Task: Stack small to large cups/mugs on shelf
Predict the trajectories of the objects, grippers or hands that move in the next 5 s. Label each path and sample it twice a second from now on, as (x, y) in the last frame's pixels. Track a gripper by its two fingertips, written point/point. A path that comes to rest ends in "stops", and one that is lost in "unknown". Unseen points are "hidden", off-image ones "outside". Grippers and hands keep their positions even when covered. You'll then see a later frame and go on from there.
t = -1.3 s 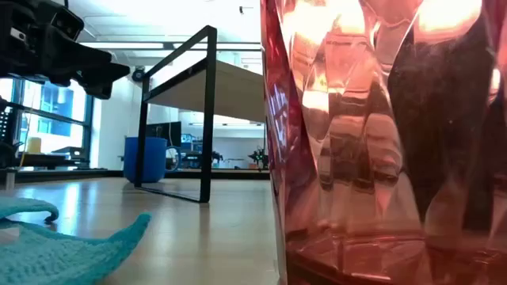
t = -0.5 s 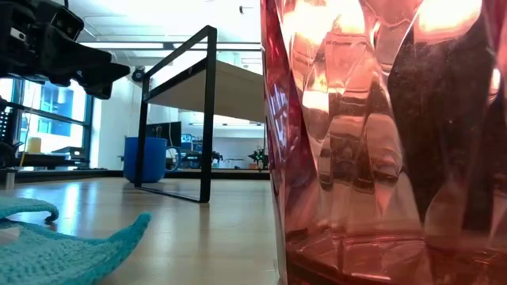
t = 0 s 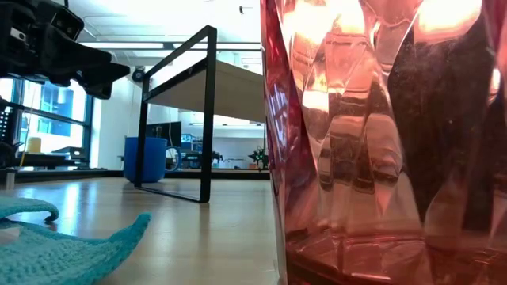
robot's left gripper: (126, 69)/(110, 59) (126, 69)/(110, 59) (132, 75)/(120, 69) (131, 72)/(119, 57) (131, 73)/(121, 51) (131, 58)/(121, 33) (124, 13)/outside (125, 23)/outside (97, 30)/(98, 16) (103, 70)/(110, 65) (112, 99)/(128, 92)
robot's right gripper: (403, 66)/(386, 80) (403, 66)/(386, 80) (403, 66)/(386, 80) (397, 50)/(383, 70) (393, 39)/(383, 65) (383, 70)/(379, 93) (384, 72)/(380, 95) (384, 71)/(380, 95) (387, 42)/(379, 66) outside outside

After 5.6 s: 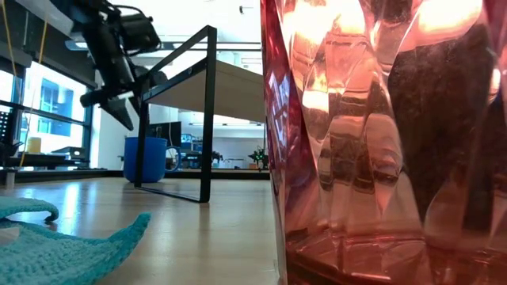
blue mug: (148, 160) (148, 160) (148, 160) (148, 159) (165, 113) (187, 56) (209, 41) (223, 35) (222, 34) (214, 38) (215, 36)
robot's left gripper: (133, 128)/(146, 125) (130, 134)/(143, 131) (126, 147)/(139, 145) (133, 146)/(134, 146) (149, 121)/(149, 121) (174, 50)/(174, 50) (205, 42)/(205, 42) (224, 35)/(224, 35) (221, 38)/(221, 38) (214, 43)/(214, 43) (215, 43)/(215, 43)
robot's right gripper: outside outside outside outside outside outside outside outside stops

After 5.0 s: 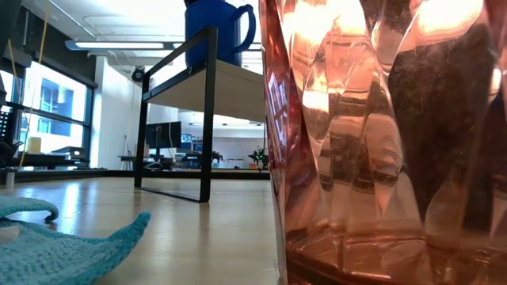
blue mug: (215, 36) (219, 40) (220, 42) stops
robot's left gripper: (215, 43)/(215, 43) (219, 45)/(219, 45) (222, 53)/(222, 53) (223, 52)/(223, 51) (225, 55)/(224, 53) (226, 55)/(225, 52) (227, 57)/(225, 50) (228, 46)/(224, 36) outside outside outside
robot's right gripper: outside/(351, 2) outside/(351, 4) outside/(352, 6) outside/(353, 9) outside/(353, 9) outside/(353, 9) outside/(353, 10) outside/(353, 10) outside/(360, 18) outside/(396, 14) (432, 44)/(418, 75)

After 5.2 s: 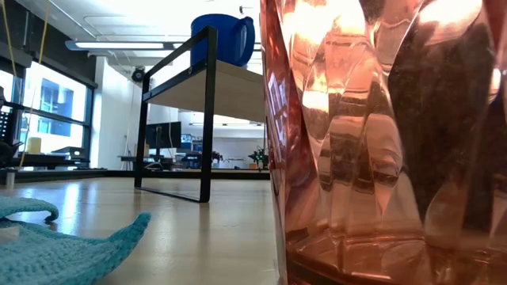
robot's right gripper: (416, 57)/(407, 83) (418, 88)/(409, 110) (406, 95)/(400, 112) (410, 108)/(405, 120) (399, 117)/(399, 118) (382, 56)/(382, 56) (350, 16)/(350, 16) (313, 23)/(313, 23) (292, 44)/(292, 44) (286, 50)/(286, 50) (283, 58)/(283, 58)

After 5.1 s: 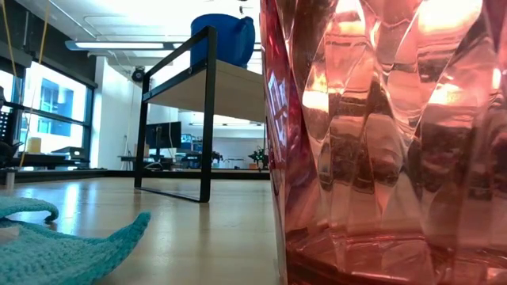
robot's right gripper: (282, 60)/(282, 60) (283, 66)/(283, 66) (283, 65)/(284, 66) (280, 64)/(282, 66) (278, 63)/(281, 65) (278, 62)/(280, 65) (276, 61)/(283, 67) (281, 35)/(288, 43) outside outside outside

